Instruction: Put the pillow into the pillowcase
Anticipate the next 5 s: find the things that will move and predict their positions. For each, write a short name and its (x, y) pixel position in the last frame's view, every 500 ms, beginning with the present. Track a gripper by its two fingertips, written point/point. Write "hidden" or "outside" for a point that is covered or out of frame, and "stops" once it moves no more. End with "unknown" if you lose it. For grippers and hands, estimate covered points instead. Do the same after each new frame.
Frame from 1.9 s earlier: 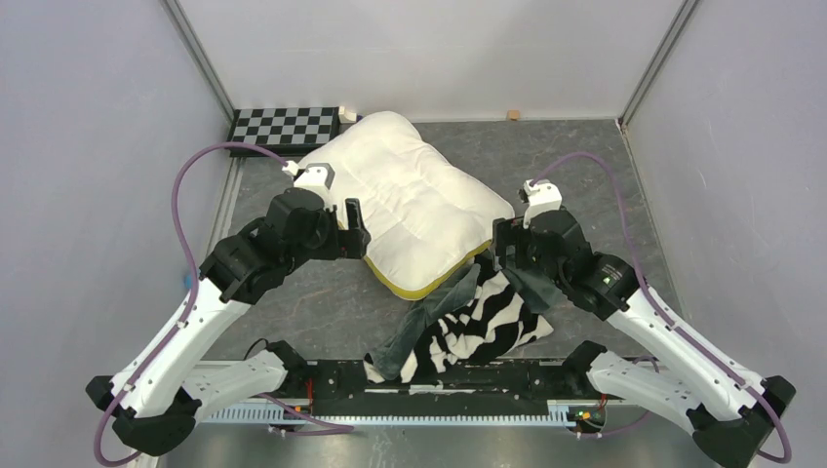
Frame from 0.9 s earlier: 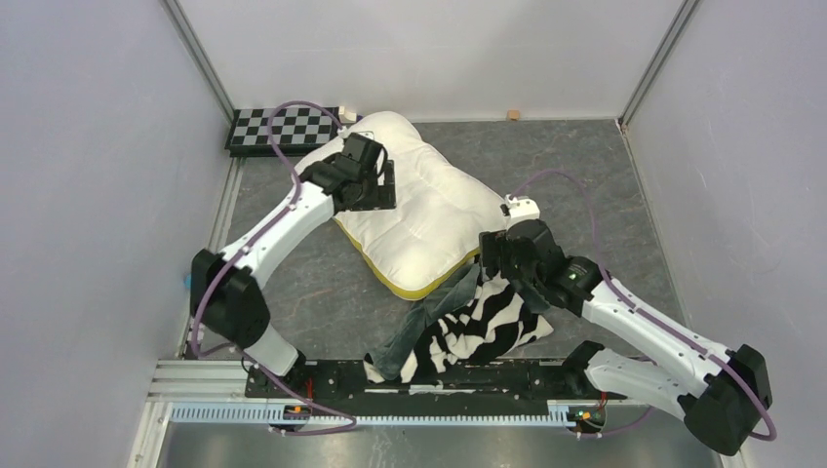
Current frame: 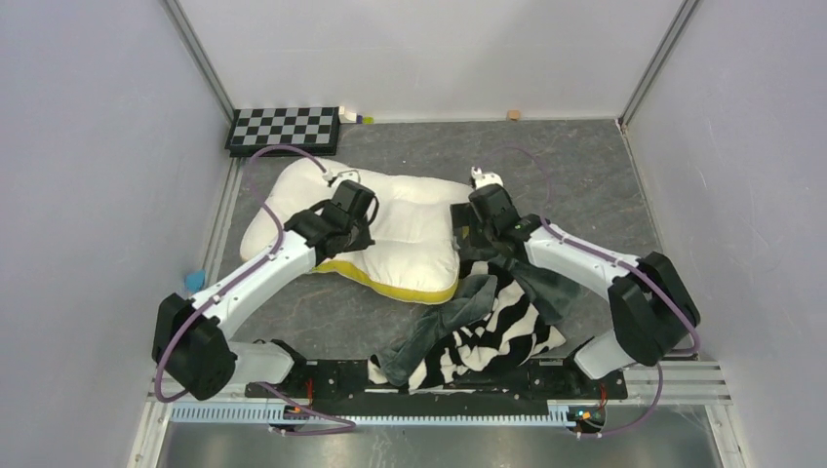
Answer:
white pillow with yellow edge: (358, 231) (345, 213) (349, 204) stops
zebra-striped and grey pillowcase: (481, 317) (481, 319) (479, 322) (479, 322) (479, 321) (480, 314) (485, 279) (478, 184) (468, 165) (413, 158) (387, 181)
robot's left gripper: (365, 240)/(365, 240) (350, 229)/(350, 229) (336, 211)/(366, 201) (346, 220)/(383, 217) (417, 289)/(451, 301) (469, 296)/(471, 297) (445, 237)/(445, 237) (395, 145)/(395, 145) (386, 76)/(386, 76) (341, 124)/(341, 124) (336, 137)/(336, 137)
robot's right gripper: (455, 240)/(489, 234) (458, 222)/(494, 216) (497, 270)/(534, 266) (491, 273)/(526, 271) (514, 263)/(552, 266) (532, 285)/(563, 290) (550, 212)/(550, 212) (601, 114)/(601, 114) (593, 88)/(593, 88) (517, 89)/(543, 89) (448, 222)/(483, 209)

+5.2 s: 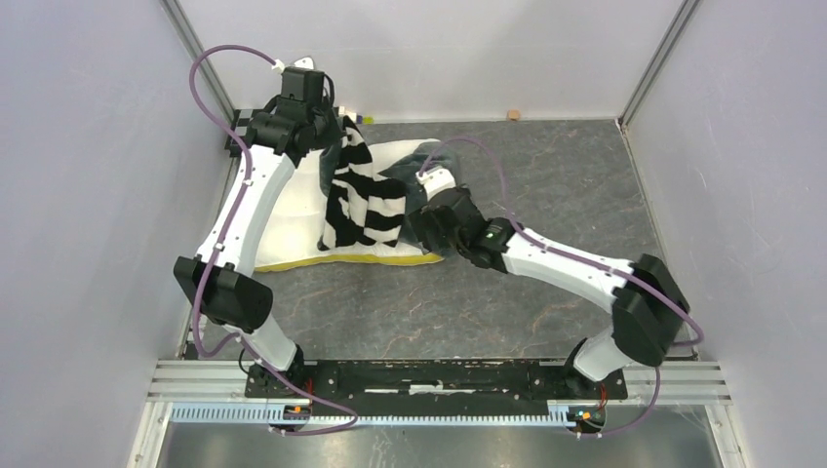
zebra-striped and grey pillowcase: (376, 194) (373, 194) (424, 210) (453, 223) (446, 232) (446, 233) (442, 230) (450, 211) (445, 224) (459, 231) (460, 230)
robot's left gripper: (338, 133)/(338, 133) (322, 148)/(322, 148) (305, 147)/(305, 147) (355, 153)/(368, 150) (353, 191)/(387, 188) (359, 288)/(391, 285) (385, 299)/(385, 299) (343, 226)/(343, 226) (302, 126)/(302, 126) (352, 156)/(388, 154) (336, 259)/(373, 258)
robot's right gripper: (423, 233)/(456, 216) (456, 202)/(456, 202) (535, 119)/(535, 119) (503, 176)/(539, 170) (487, 266)/(521, 255) (486, 284)/(504, 278) (492, 238)/(492, 238) (555, 126)/(555, 126) (635, 114)/(635, 114) (616, 175)/(616, 175) (605, 175)/(605, 175)

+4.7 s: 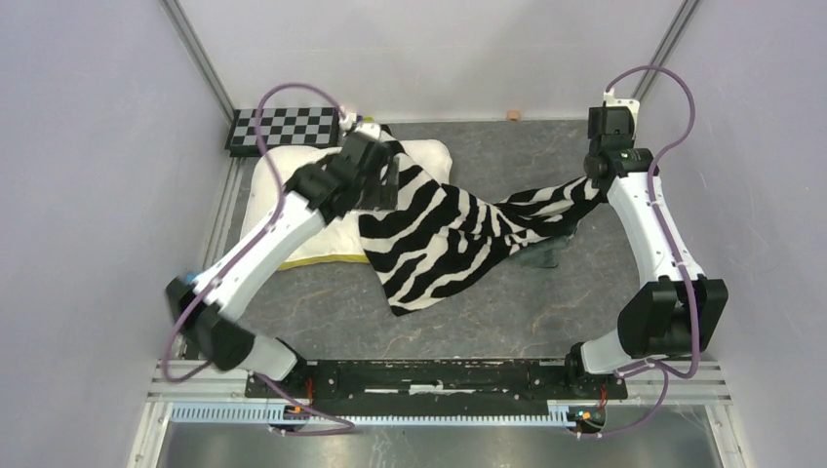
zebra-striped and grey pillowcase: (460, 231) (460, 229) (460, 227) (461, 218) (442, 168) (476, 193) (500, 245) (513, 271) (508, 258) stops
robot's left gripper: (349, 197)/(388, 198) (354, 283)/(390, 285) (380, 298)/(411, 303) (396, 267)/(396, 267) (308, 111)/(308, 111) (356, 113)/(356, 113) (380, 191)/(380, 191) (437, 138)/(437, 138) (417, 131)/(423, 130) (388, 155)/(416, 151) (363, 173)/(394, 168)
robot's right gripper: (613, 174)/(613, 174) (602, 179)/(602, 179) (601, 181)/(601, 181) (607, 170)/(607, 170) (663, 94)/(663, 94) (724, 99)/(724, 99) (822, 171)/(822, 171) (663, 139)/(663, 139) (592, 147)/(630, 154) (559, 203)/(595, 207) (558, 166)/(587, 175)

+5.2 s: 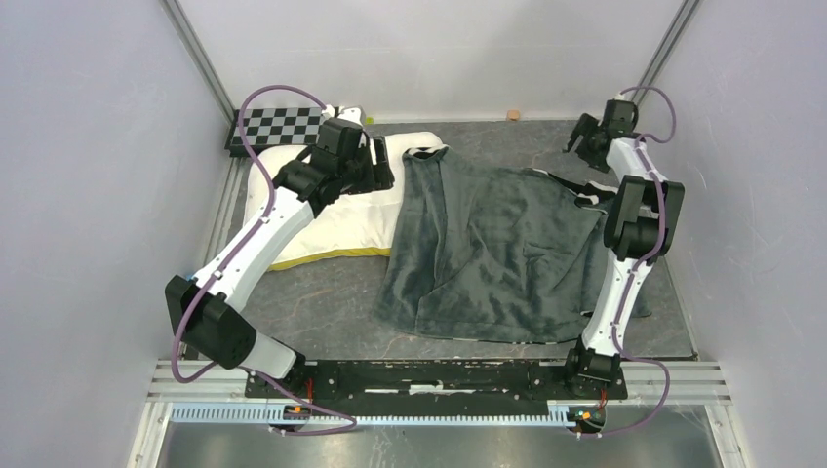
white pillow with yellow edge: (345, 200) (345, 200) (345, 200) (345, 200) (345, 200) (345, 200) (345, 200) (345, 200) (335, 205) (315, 215) (312, 216)
zebra-striped and grey pillowcase: (507, 252) (507, 252) (507, 252) (507, 252) (508, 251) (508, 251) (508, 251) (509, 251) (519, 255) (527, 257) (526, 256)
robot's left gripper: (362, 182)/(393, 178) (366, 191)/(395, 188) (371, 197)/(400, 193) (372, 197)/(400, 193) (370, 197)/(400, 193) (355, 197)/(389, 191) (344, 198)/(378, 189) (349, 214)/(377, 208) (331, 228)/(331, 228) (301, 231)/(315, 225) (363, 193)/(400, 190)
robot's right gripper: (564, 150)/(588, 163) (569, 180)/(598, 193) (573, 204)/(598, 214) (594, 160)/(594, 160) (601, 149)/(617, 156) (544, 133)/(578, 143) (431, 197)/(464, 188) (439, 206)/(451, 203) (489, 214)/(489, 214) (491, 224)/(496, 223) (474, 213)/(504, 207)

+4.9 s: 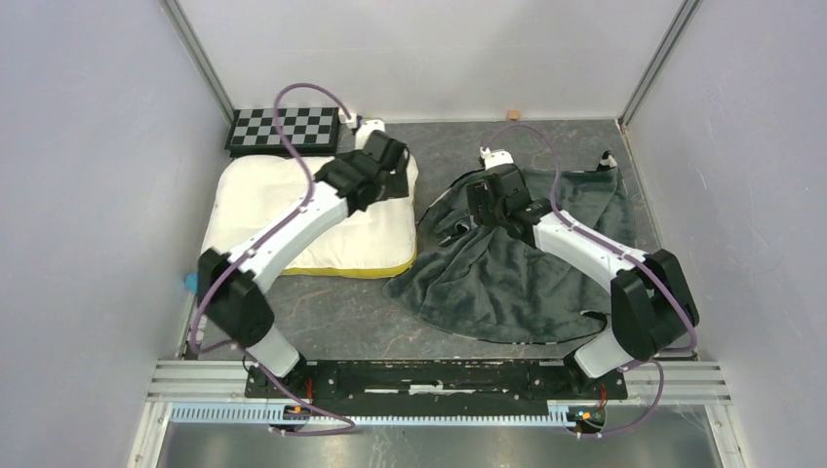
white pillow with yellow edge: (313, 216) (309, 216) (290, 207) (287, 201) (292, 206) (290, 203) (289, 197) (288, 195) (288, 195) (292, 202) (296, 210)
zebra-striped and grey pillowcase: (526, 256) (526, 256) (526, 256) (526, 256) (517, 252) (517, 253) (517, 253) (517, 253) (508, 255) stops
robot's left gripper: (357, 191)/(395, 186) (387, 213)/(390, 213) (347, 195)/(347, 195) (332, 189)/(332, 189) (332, 200)/(332, 200) (331, 199)/(331, 199) (325, 187)/(325, 187) (324, 183)/(324, 183) (324, 182)/(324, 182) (331, 190)/(331, 190) (335, 201)/(335, 201)
robot's right gripper: (475, 215)/(503, 209) (455, 208)/(486, 197) (423, 220)/(449, 204) (420, 223)/(428, 218) (399, 157)/(415, 157) (407, 190)/(435, 186) (398, 292)/(422, 278) (383, 309)/(396, 298) (369, 344)/(380, 328) (403, 277)/(426, 262) (407, 239)/(426, 229)

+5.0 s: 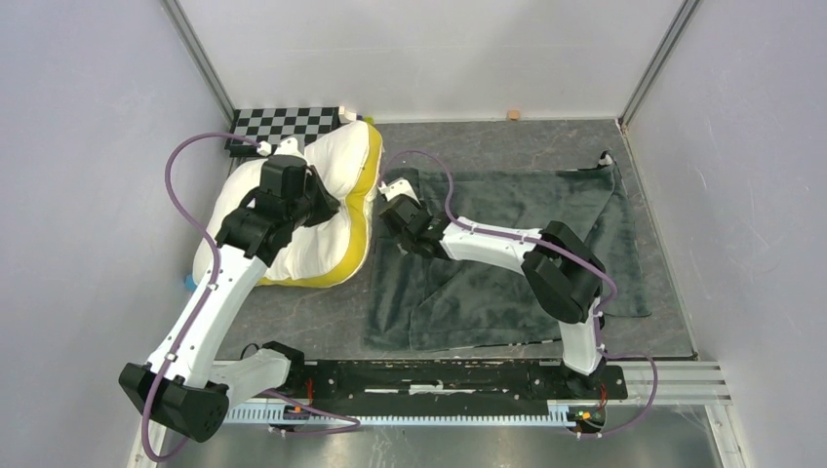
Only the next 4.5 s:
white pillow with yellow edge: (296, 211) (298, 214) (306, 225) (318, 242) (325, 253) (340, 251) (342, 256) (355, 249) (360, 246) (362, 246)
robot's left gripper: (336, 202)/(336, 202) (337, 205)/(337, 205) (350, 219)/(350, 219) (378, 243)/(378, 243) (388, 270)/(388, 270) (414, 246)/(414, 246) (415, 271)/(415, 271) (434, 233)/(434, 233) (430, 241)/(449, 243) (412, 253)/(447, 261)
robot's right gripper: (409, 238)/(427, 228) (419, 233)/(436, 226) (436, 224)/(437, 224) (452, 207)/(452, 207) (460, 215)/(460, 215) (455, 213)/(455, 213) (446, 217)/(446, 217) (447, 226)/(447, 226) (449, 241)/(464, 232) (465, 251)/(492, 240)

